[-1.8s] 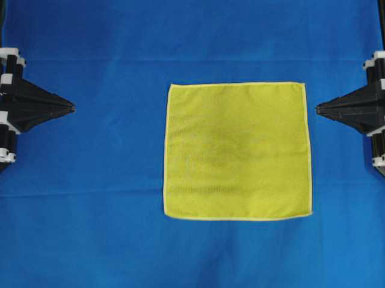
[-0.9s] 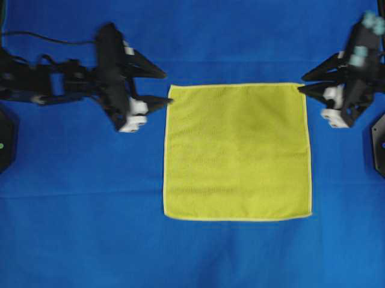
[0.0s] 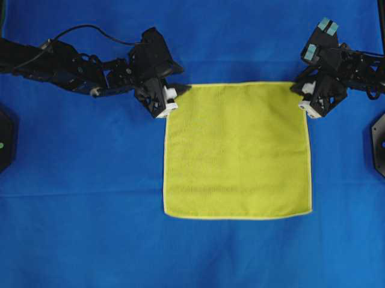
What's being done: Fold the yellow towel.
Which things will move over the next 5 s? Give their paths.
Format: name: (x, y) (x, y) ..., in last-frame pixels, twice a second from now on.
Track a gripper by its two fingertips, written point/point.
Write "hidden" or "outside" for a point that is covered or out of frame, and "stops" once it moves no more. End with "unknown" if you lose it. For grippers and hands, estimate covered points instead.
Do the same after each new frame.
yellow towel: (238, 151) (238, 149) (238, 149) (238, 160) (238, 174) (238, 181) (238, 183) (238, 183) (238, 183) (238, 182) (238, 180)
robot's left gripper: (184, 72)/(192, 92) (186, 82)/(187, 86) (188, 73)/(189, 78) (187, 110)/(187, 115) (185, 172)/(184, 177) (189, 202)/(188, 207) (192, 212)/(191, 217) (198, 201)/(193, 238) (188, 153)/(189, 185) (180, 140)/(183, 170) (172, 150)/(173, 161)
robot's right gripper: (291, 92)/(302, 73) (295, 87)/(301, 78) (301, 80)/(307, 71) (302, 105)/(307, 95) (301, 158)/(304, 148) (300, 191)/(302, 180) (299, 198)/(301, 186) (299, 209)/(302, 177) (298, 173)/(305, 141) (297, 165)/(306, 136) (299, 156)/(303, 145)

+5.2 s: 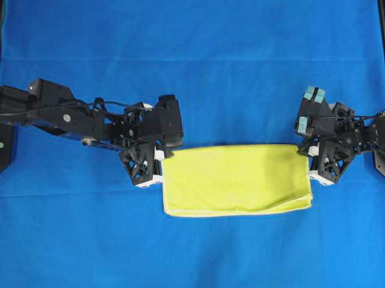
yellow towel: (237, 179) (238, 154) (249, 141) (263, 131) (272, 126) (315, 129) (279, 142) (260, 143) (243, 144) (233, 145) (229, 146)
robot's left gripper: (171, 151)/(171, 156) (173, 138)/(174, 143) (189, 153)/(190, 158) (258, 195)/(257, 201) (299, 207)/(298, 214) (337, 214)/(336, 221) (284, 213)/(283, 219) (231, 214)/(230, 220) (231, 213)/(230, 220) (220, 191)/(215, 232) (192, 177)/(184, 220)
robot's right gripper: (299, 156)/(302, 145) (303, 137)/(307, 125) (304, 114)/(310, 103) (282, 48)/(289, 38) (263, 42)/(270, 31) (315, 43)/(324, 33) (264, 60)/(270, 51) (224, 66)/(229, 56) (220, 74)/(232, 52) (221, 80)/(236, 50) (253, 109)/(264, 74)

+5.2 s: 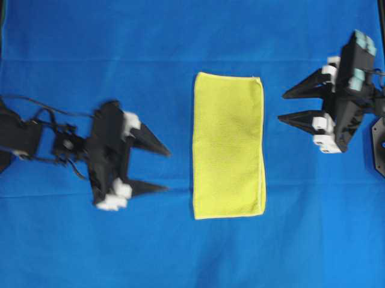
yellow towel: (229, 146) (229, 146) (229, 146) (230, 142) (231, 138) (233, 134) (234, 133) (235, 151) (234, 162) (234, 165) (233, 167)
robot's left gripper: (174, 152)/(168, 194) (160, 128)/(156, 169) (186, 69)/(193, 105) (204, 60)/(215, 89) (208, 77)/(210, 81) (216, 65)/(218, 70) (217, 61)/(219, 66) (213, 124)/(213, 130) (214, 187)/(214, 193) (214, 196)/(213, 202) (214, 192)/(210, 215)
robot's right gripper: (275, 124)/(283, 88) (281, 128)/(287, 93) (259, 91)/(274, 61) (248, 93)/(262, 67) (250, 85)/(255, 76) (261, 76)/(267, 66) (263, 70)/(269, 61) (269, 118)/(274, 107) (274, 166)/(279, 155) (268, 176)/(272, 165) (261, 195)/(270, 163)

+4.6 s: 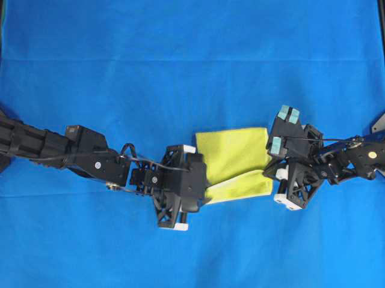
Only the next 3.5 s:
robot's left gripper: (215, 193)/(212, 207) (213, 191)/(209, 215) (185, 178)/(178, 205) (119, 127)/(113, 157) (54, 107)/(50, 137) (47, 94)/(47, 121) stops
robot's right gripper: (267, 177)/(272, 164) (260, 196)/(269, 163) (270, 170)/(278, 129) (319, 132)/(326, 86) (349, 112)/(357, 69) (341, 100)/(355, 64) (340, 104)/(352, 68) (340, 104)/(352, 68)

